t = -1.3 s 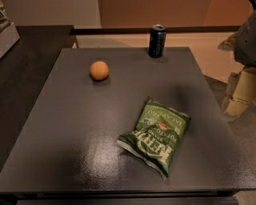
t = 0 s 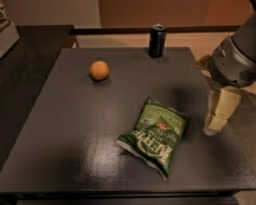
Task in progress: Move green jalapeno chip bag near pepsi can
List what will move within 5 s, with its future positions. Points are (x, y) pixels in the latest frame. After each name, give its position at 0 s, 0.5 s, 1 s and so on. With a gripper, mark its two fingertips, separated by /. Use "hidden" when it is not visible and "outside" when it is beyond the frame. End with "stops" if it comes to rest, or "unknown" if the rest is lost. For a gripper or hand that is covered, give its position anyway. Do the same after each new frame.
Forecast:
green jalapeno chip bag: (156, 136) (156, 136) (156, 136) (156, 136) (156, 136) (159, 133) (170, 125) (177, 99) (176, 73) (174, 62) (174, 57)
robot gripper: (192, 66)/(209, 133) (178, 79)/(202, 145) (168, 87)/(192, 152) (163, 91)/(187, 154) (162, 100)/(180, 148) (166, 106)/(177, 136) (176, 101)/(182, 120) (186, 78)/(189, 94) (188, 55)/(189, 69) (185, 47)/(186, 59) (183, 44)/(185, 54)

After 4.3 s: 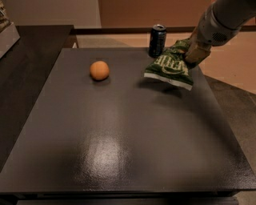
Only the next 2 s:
green jalapeno chip bag: (174, 64) (174, 59) (174, 57) (174, 58) (174, 62)
robot gripper: (185, 48)/(187, 61) (184, 45)/(185, 56) (183, 44)/(184, 54) (182, 43)/(183, 58) (181, 42)/(180, 69)

